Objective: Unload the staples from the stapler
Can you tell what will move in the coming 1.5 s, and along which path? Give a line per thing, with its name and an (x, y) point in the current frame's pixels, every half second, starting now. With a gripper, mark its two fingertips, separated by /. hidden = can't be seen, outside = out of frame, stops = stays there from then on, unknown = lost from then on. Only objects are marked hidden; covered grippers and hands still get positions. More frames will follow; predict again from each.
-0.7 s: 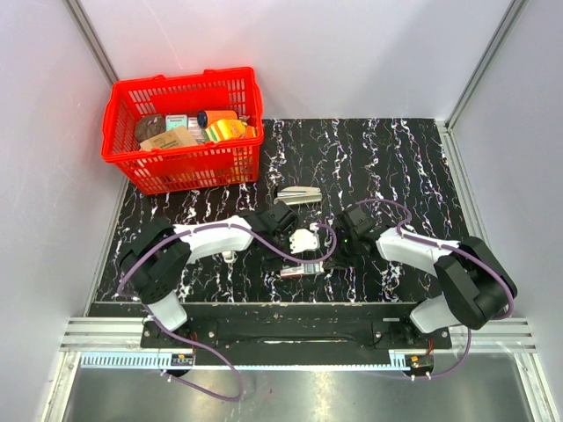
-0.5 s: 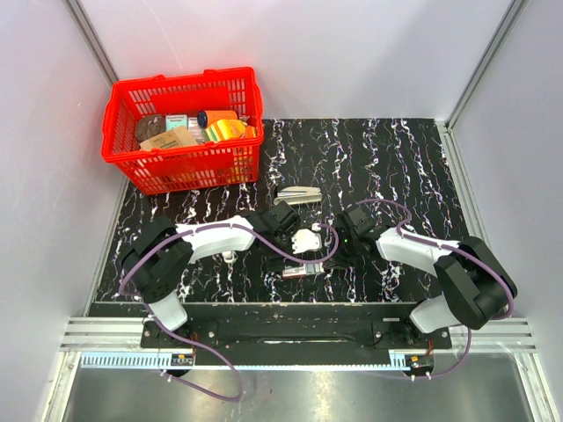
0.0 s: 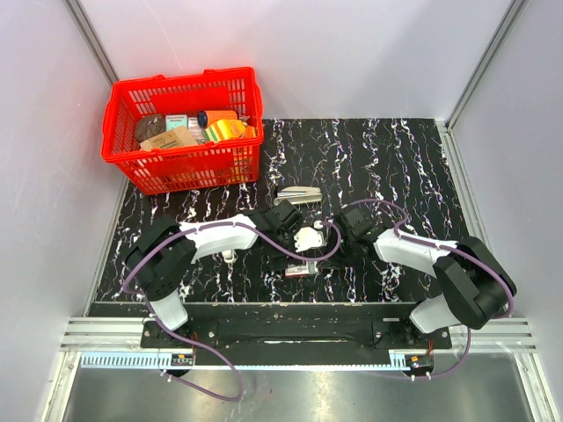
left gripper: (284, 268)/(281, 263) (285, 267)/(282, 262) (284, 262)/(280, 257) (263, 236)/(259, 230)

